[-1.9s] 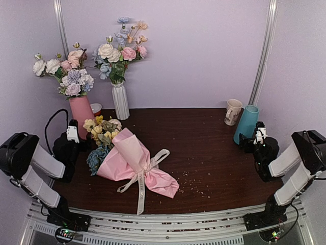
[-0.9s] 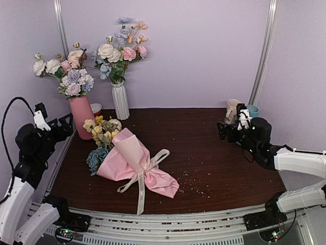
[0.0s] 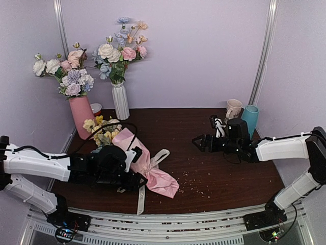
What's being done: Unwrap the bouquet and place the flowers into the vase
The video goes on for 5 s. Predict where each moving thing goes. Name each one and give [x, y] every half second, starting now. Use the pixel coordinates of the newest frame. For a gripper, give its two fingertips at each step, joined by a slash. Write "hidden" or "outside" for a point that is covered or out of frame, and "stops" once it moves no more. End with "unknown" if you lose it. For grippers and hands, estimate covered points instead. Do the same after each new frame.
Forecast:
yellow and blue flower bunch: [109, 145] [109, 145] [114, 140] [121, 133] [126, 128] [122, 131] [121, 132] stops
pink wrapping paper: [135, 164] [135, 164] [139, 159] [145, 153] [150, 149] [147, 152] [146, 152] stops
cream printed ribbon: [143, 177] [143, 177] [146, 171] [151, 166] [155, 164] [153, 165] [153, 165] [153, 165] [150, 164] [143, 161] [133, 156]
robot's left gripper: [135, 174]/[146, 180] [134, 180]/[146, 184] [133, 169]/[144, 173] [151, 161]/[159, 167] [149, 158]/[160, 166] [143, 166]/[153, 173] [143, 171]/[152, 175] [153, 168]/[154, 168] [150, 162]/[150, 162] [143, 151]/[143, 151] [118, 134]/[118, 134]
robot's right gripper: [192, 141]/[205, 141] [177, 159]/[187, 156] [163, 174]/[169, 172] [165, 175]/[170, 174] [168, 175]/[175, 172] [169, 176]/[180, 170] [169, 172]/[182, 165] [165, 170]/[177, 164] [162, 169]/[171, 165] stops

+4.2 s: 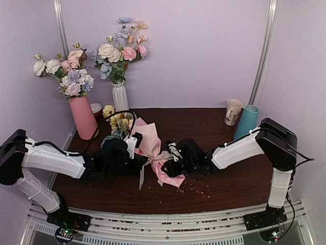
cream printed ribbon: [148, 163] [138, 158] [128, 153] [118, 149] [120, 169] [121, 177] [121, 177] [121, 177] [121, 177] [125, 174] [135, 167]
robot's left gripper: [146, 159]/[147, 159] [132, 142]/[132, 142] [97, 128]/[97, 128] [68, 125]/[69, 125] [80, 133]/[95, 137] [122, 139]/[133, 145] [141, 135]/[148, 137] [137, 138]/[143, 140] [137, 142]/[142, 144] [138, 145]/[143, 146] [139, 146]/[144, 147]
robot's right gripper: [163, 168]/[170, 166] [163, 168]/[170, 165] [163, 168]/[170, 165] [162, 168]/[170, 165] [161, 168]/[170, 165] [162, 163]/[173, 159] [164, 153]/[173, 155] [157, 152]/[162, 156] [159, 154]/[159, 154] [161, 144]/[161, 144] [168, 126]/[168, 126]

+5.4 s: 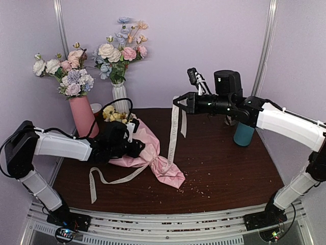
yellow and blue flower bunch: [119, 135] [119, 135] [119, 135] [119, 135] [122, 132] [127, 129] [169, 122] [186, 126] [190, 128] stops
pink wrapping paper: [144, 154] [143, 154] [143, 153] [143, 153] [147, 152] [152, 151] [168, 153] [171, 154] stops
cream printed ribbon: [146, 159] [137, 170] [128, 180] [123, 187] [124, 187] [125, 186] [122, 185] [120, 182] stops
robot's left gripper: [139, 144]/[144, 145] [132, 137]/[139, 138] [116, 138]/[123, 140] [115, 152]/[122, 154] [125, 160]/[131, 162] [135, 158]/[141, 160] [153, 150]/[158, 153] [146, 135]/[156, 140] [144, 135]/[154, 141] [152, 167]/[160, 171] [153, 172]/[159, 175]
robot's right gripper: [174, 102]/[174, 102] [150, 128]/[150, 128] [126, 177]/[127, 175] [145, 175]/[155, 162] [164, 167]/[174, 162] [166, 173]/[172, 171] [161, 182]/[166, 180] [161, 186]/[168, 182] [175, 168]/[182, 162] [174, 168]/[179, 164] [164, 164]/[168, 161]

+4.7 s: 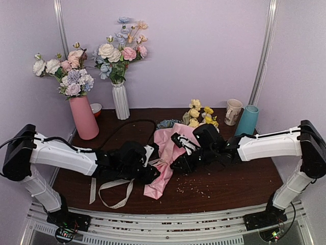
yellow and blue flower bunch: [190, 128] [190, 128] [190, 128] [191, 128] [198, 128] [201, 129] stops
pink wrapping paper: [172, 154] [172, 154] [172, 154] [173, 154] [178, 154] [180, 154] [180, 154] [180, 154] [180, 154] [180, 152] [180, 149]
cream printed ribbon: [120, 181] [120, 181] [120, 181] [120, 181] [122, 182] [123, 182] [123, 182] [123, 182] [123, 181] [126, 180] [130, 178]
robot's left gripper: [152, 170]/[160, 174] [153, 173]/[159, 175] [153, 175]/[159, 178] [153, 176]/[158, 178] [154, 173]/[159, 174] [154, 171]/[159, 172] [155, 171]/[159, 172] [154, 171]/[159, 173] [154, 171]/[159, 173] [154, 164]/[159, 165] [151, 160]/[155, 161]
robot's right gripper: [171, 167]/[176, 163] [162, 162]/[166, 159] [164, 166]/[168, 163] [167, 165]/[167, 165] [177, 167]/[177, 167] [180, 181]/[182, 180] [163, 161]/[166, 158] [165, 161]/[169, 159] [166, 161]/[166, 161] [179, 168]/[179, 168] [189, 184]/[189, 184]

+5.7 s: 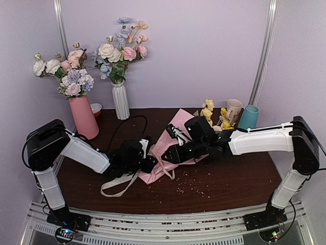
cream printed ribbon: [134, 176] [134, 176] [135, 175] [139, 172] [147, 170] [154, 173] [150, 178] [150, 178] [153, 174] [162, 162] [170, 173]
robot's right gripper: [162, 157]/[167, 156] [153, 156]/[158, 156] [155, 158]/[155, 158] [168, 148]/[168, 148] [196, 164]/[196, 164] [202, 187]/[203, 187] [176, 159]/[184, 158] [154, 155]/[160, 154] [155, 154]/[155, 154] [185, 126]/[185, 126] [218, 141]/[218, 141]

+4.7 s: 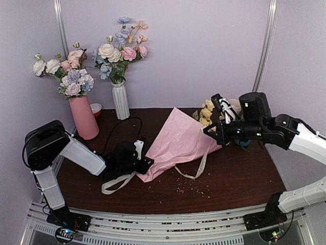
yellow and blue flower bunch: [203, 128] [203, 128] [203, 128] [203, 128] [202, 127] [196, 125] [193, 125] stops
pink wrapping paper: [180, 144] [180, 144] [180, 144] [179, 145] [175, 145] [163, 141] [160, 140] [165, 149] [170, 158] [170, 162] [170, 164]
cream printed ribbon: [170, 167] [170, 176] [171, 179] [172, 179] [171, 178] [168, 173] [164, 171] stops
robot's left gripper: [149, 160]/[153, 161] [148, 150]/[156, 153] [143, 133]/[157, 138] [151, 142]/[160, 145] [157, 145]/[157, 145] [147, 139]/[148, 139] [147, 143]/[147, 143] [164, 168]/[165, 168] [170, 189]/[171, 190] [173, 179]/[174, 189] [165, 157]/[171, 165]
robot's right gripper: [204, 131]/[204, 131] [215, 156]/[216, 155] [202, 166]/[217, 164] [195, 157]/[209, 158] [186, 156]/[193, 157] [169, 150]/[175, 152] [178, 145]/[186, 146] [194, 126]/[203, 125] [182, 146]/[190, 145] [178, 173]/[186, 172] [179, 181]/[186, 180]

